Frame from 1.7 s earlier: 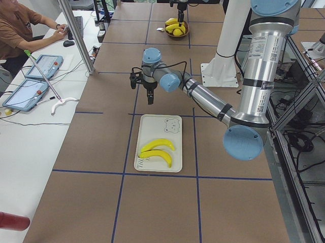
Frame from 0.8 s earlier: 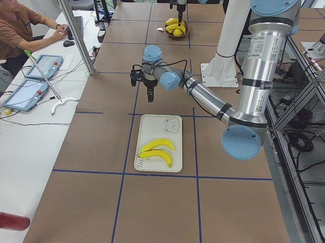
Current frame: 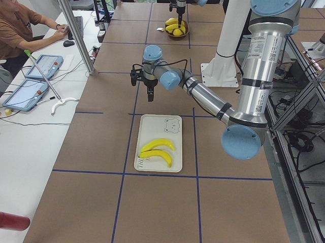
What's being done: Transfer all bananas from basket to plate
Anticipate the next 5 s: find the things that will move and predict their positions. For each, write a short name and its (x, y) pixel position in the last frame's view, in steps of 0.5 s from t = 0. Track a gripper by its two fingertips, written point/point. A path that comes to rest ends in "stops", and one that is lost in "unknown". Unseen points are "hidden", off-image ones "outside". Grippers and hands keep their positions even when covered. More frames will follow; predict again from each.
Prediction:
bright yellow banana: (176, 27) (176, 27) (176, 26) (175, 24) (170, 19) (168, 24) (168, 36) (167, 41) (167, 44) (167, 47) (167, 47)
robot's left gripper: (150, 101)/(149, 89) (150, 101)/(149, 89) (150, 101)/(149, 89) (150, 101)/(149, 89) (150, 101)/(149, 88) (150, 96)/(150, 84) (154, 81)/(153, 69) (159, 66)/(157, 53) (161, 57)/(159, 44) (163, 51)/(161, 38) (165, 52)/(163, 40)
robot's right gripper: (180, 28)/(180, 23) (180, 29)/(181, 23) (181, 29)/(181, 25) (181, 26)/(182, 24) (177, 17)/(177, 16) (172, 24)/(172, 23) (172, 39)/(171, 38) (172, 45)/(171, 44) stops

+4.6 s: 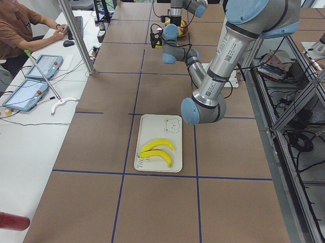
bright yellow banana: (167, 48) (167, 46) (168, 48) (168, 49) (166, 55) (162, 72) (159, 94) (157, 116) (157, 125) (158, 130) (158, 133)
robot's left gripper: (164, 51)/(162, 38) (165, 52)/(164, 40) (165, 48)/(165, 43) (165, 49)/(165, 43) (163, 54)/(163, 49) (157, 71)/(156, 66) (155, 99)/(154, 94) (153, 120)/(152, 115) (154, 131)/(153, 126) (154, 138)/(152, 128) (154, 125)/(152, 114)
robot's right gripper: (174, 46)/(173, 45) (175, 46)/(174, 45) (175, 46)/(174, 45) (176, 45)/(174, 43) (176, 41)/(174, 39) (170, 36)/(168, 34) (168, 35)/(167, 31) (167, 35)/(167, 31) (167, 35)/(167, 31) (166, 33)/(166, 30) (166, 27)/(165, 22)

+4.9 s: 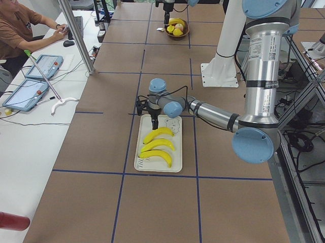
darker yellow banana: (175, 22) (175, 22) (175, 22) (175, 22) (175, 22) (175, 22) (175, 21) (175, 21) (173, 17) (169, 14) (164, 18)
robot's left gripper: (154, 129)/(152, 117) (152, 115)/(151, 102) (150, 109)/(150, 97) (150, 107)/(149, 95) (150, 107)/(149, 95) (150, 106)/(149, 94) (150, 106)/(149, 94) (150, 106)/(149, 94) (151, 105)/(150, 93) (151, 102)/(150, 90) (150, 84)/(148, 72)
robot's right gripper: (166, 28)/(165, 24) (168, 19)/(167, 14) (175, 15)/(174, 11) (179, 20)/(178, 16) (181, 22)/(180, 18) (182, 23)/(181, 19) (182, 23)/(181, 21) (181, 22)/(181, 20) (180, 17)/(180, 16) (175, 13)/(175, 12) (167, 16)/(167, 15)

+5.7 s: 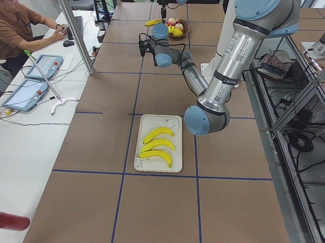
darker yellow banana: (156, 23) (157, 32) (158, 40) (160, 47) (164, 48) (164, 48) (164, 49) (158, 60) (152, 79) (154, 99) (155, 119)
robot's left gripper: (156, 63)/(153, 51) (156, 59)/(154, 46) (156, 52)/(154, 38) (158, 52)/(155, 39) (162, 52)/(160, 39) (163, 48)/(162, 44) (162, 48)/(161, 44) (155, 59)/(153, 55) (146, 85)/(145, 81) (146, 103)/(145, 100) (151, 120)/(150, 117)
robot's right gripper: (163, 26)/(162, 26) (162, 36)/(162, 35) (168, 44)/(167, 43) (171, 46)/(170, 45) (172, 47)/(171, 46) (172, 47)/(172, 46) (174, 46)/(172, 44) (175, 40)/(173, 38) (170, 39)/(169, 37) (167, 38)/(167, 35) (166, 38)/(166, 35)

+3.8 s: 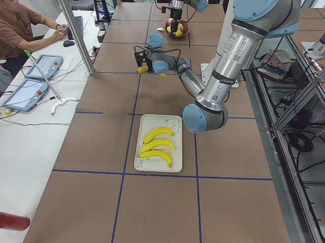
darker yellow banana: (151, 70) (153, 90) (155, 110) (156, 121) (157, 124) (157, 125) (157, 125) (157, 125) hidden hidden (157, 125)
robot's left gripper: (149, 74)/(147, 70) (146, 95)/(145, 92) (149, 115)/(148, 111) (153, 124)/(152, 120) (157, 123)/(153, 112) (151, 117)/(149, 105) (135, 131)/(139, 119) (131, 157)/(135, 140) (135, 174)/(140, 156) (140, 178)/(144, 160) (141, 180)/(144, 161)
robot's right gripper: (173, 39)/(171, 37) (168, 39)/(167, 36) (167, 38)/(166, 35) (166, 37)/(166, 34) (164, 34)/(164, 31) (160, 26)/(160, 21) (157, 12)/(155, 7) (159, 4)/outside (162, 3)/outside (164, 1)/outside outside

